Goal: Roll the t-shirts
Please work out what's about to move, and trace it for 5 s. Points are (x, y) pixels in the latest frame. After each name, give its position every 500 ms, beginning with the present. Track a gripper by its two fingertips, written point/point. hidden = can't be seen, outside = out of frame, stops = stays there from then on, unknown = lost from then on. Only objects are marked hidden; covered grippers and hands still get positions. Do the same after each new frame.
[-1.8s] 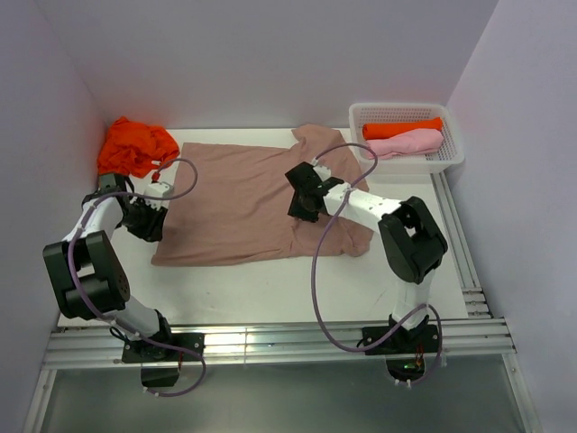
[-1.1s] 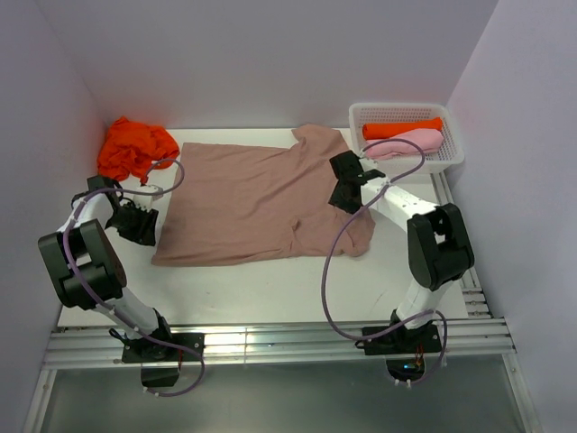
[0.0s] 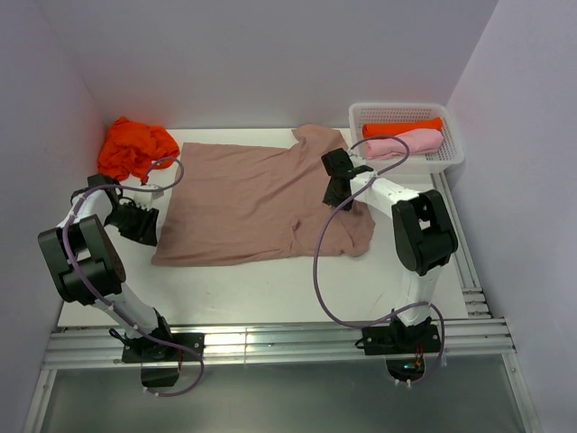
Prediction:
robot's left gripper: (147, 240)/(156, 244) (153, 243)/(163, 247) (151, 246)/(164, 252) (147, 254)/(162, 257) (151, 258)/(165, 260) (160, 260)/(160, 260) stops
robot's right gripper: (331, 204)/(340, 208) (332, 208)/(332, 208) (331, 210)/(331, 210) (326, 204)/(326, 204) (326, 198)/(326, 198) (328, 196)/(328, 196) (327, 206)/(333, 208) (329, 211)/(336, 212) stops

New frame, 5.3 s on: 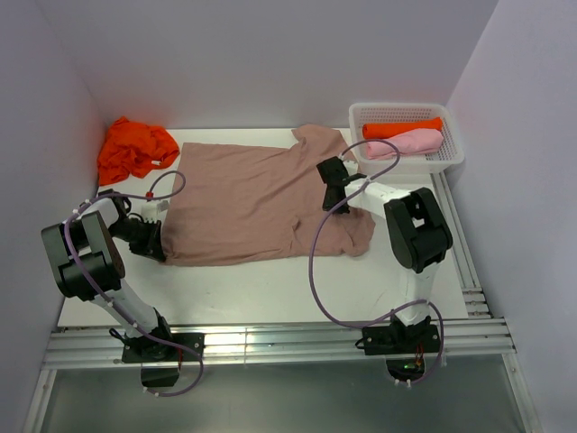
robot's left gripper: (164, 259)/(164, 259) (164, 256)/(164, 256) (164, 258)/(164, 258) (158, 258)/(158, 258) (148, 268)/(148, 268) (149, 249)/(149, 249) (159, 220)/(159, 220) (162, 214)/(162, 214) (165, 210)/(165, 210) (166, 209)/(166, 209) (158, 195)/(168, 196)
robot's right gripper: (335, 211)/(335, 211) (344, 206)/(344, 206) (355, 222)/(355, 222) (360, 235)/(360, 235) (355, 241)/(355, 241) (352, 220)/(352, 220) (353, 192)/(353, 192) (350, 185)/(350, 185) (348, 179)/(348, 179) stops

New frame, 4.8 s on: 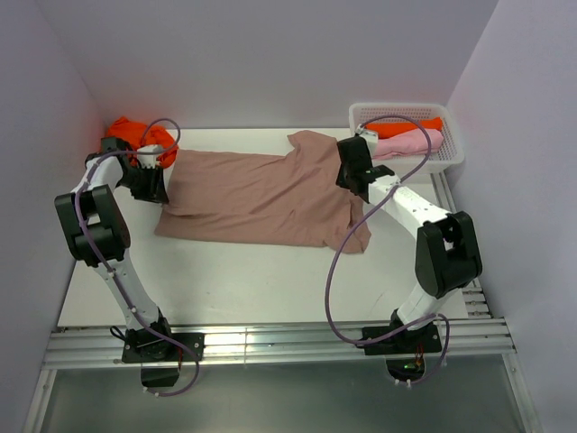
robot's left gripper: (160, 201)/(169, 202) (177, 186)/(188, 187) (203, 198)/(212, 201) (222, 200)/(230, 204) (273, 185)/(280, 191) (305, 196)/(312, 204) (312, 199)/(319, 206) (317, 202)/(318, 202) (309, 198)/(309, 198) (295, 182)/(295, 182) (298, 176)/(298, 176)
robot's right gripper: (348, 179)/(348, 179) (344, 183)/(344, 183) (343, 184)/(343, 184) (333, 207)/(333, 207) (332, 225)/(332, 225) (331, 225)/(331, 225) (332, 224)/(332, 224) (335, 223)/(335, 223) (343, 198)/(343, 198) (340, 181)/(340, 181) (342, 172)/(342, 172)

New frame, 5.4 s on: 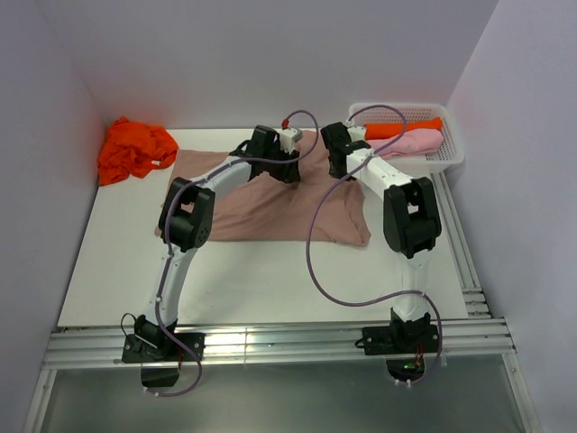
robot's left gripper: (291, 175)/(299, 179) (197, 145)/(209, 150) (152, 195)/(165, 199) (159, 198)/(170, 202) (163, 201)/(171, 204) (167, 206)/(171, 207) (169, 200)/(169, 200) (169, 193)/(169, 193) (169, 196)/(169, 196) (168, 196)/(168, 196) (157, 189)/(171, 192)
robot's right gripper: (345, 178)/(346, 178) (346, 187)/(357, 191) (341, 195)/(352, 199) (342, 200)/(353, 204) (342, 201)/(353, 205) (344, 206)/(354, 210) (343, 210)/(354, 214) (343, 218)/(351, 221) (349, 217)/(349, 217) (353, 215)/(354, 216) (352, 206)/(365, 212)

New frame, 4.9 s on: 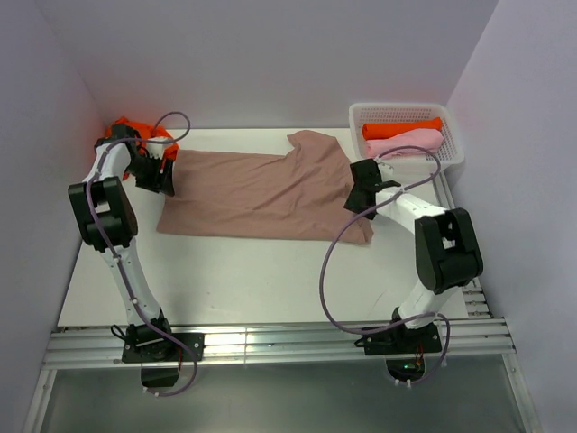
robot's left gripper: (159, 192)/(173, 194) (140, 211)/(157, 214) (147, 221)/(165, 220) (150, 228)/(168, 226) (152, 219)/(167, 217) (154, 221)/(169, 220) (158, 227)/(171, 226) (170, 232)/(170, 232) stops
robot's right gripper: (352, 209)/(364, 214) (355, 209)/(369, 218) (351, 219)/(368, 230) (356, 228)/(372, 241) (357, 224)/(373, 237) (357, 223)/(372, 236) (356, 224)/(371, 237) (355, 225)/(369, 238) (355, 229)/(369, 243) (356, 232)/(367, 247) (363, 240)/(363, 240)

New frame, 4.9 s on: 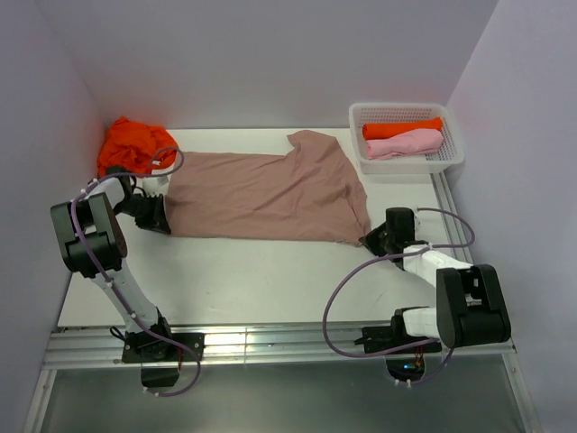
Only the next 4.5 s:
dusty pink t-shirt: (269, 192) (263, 206) (263, 224) (262, 235) stops
robot's left gripper: (169, 232)/(169, 232) (154, 249)/(155, 249) (148, 271)/(149, 271) (131, 273)/(144, 275) (132, 192)/(146, 195) (161, 179)/(174, 181) (161, 180)/(174, 181) (165, 186)/(176, 186) (173, 185)/(173, 185) (172, 183)/(172, 183)
robot's right gripper: (362, 240)/(362, 240) (368, 240)/(368, 240) (374, 259)/(374, 259) (371, 262)/(382, 274) (353, 188)/(364, 198) (326, 158)/(339, 165) (320, 162)/(334, 168) (316, 165)/(329, 170) (322, 167)/(323, 167) (330, 164)/(330, 164)

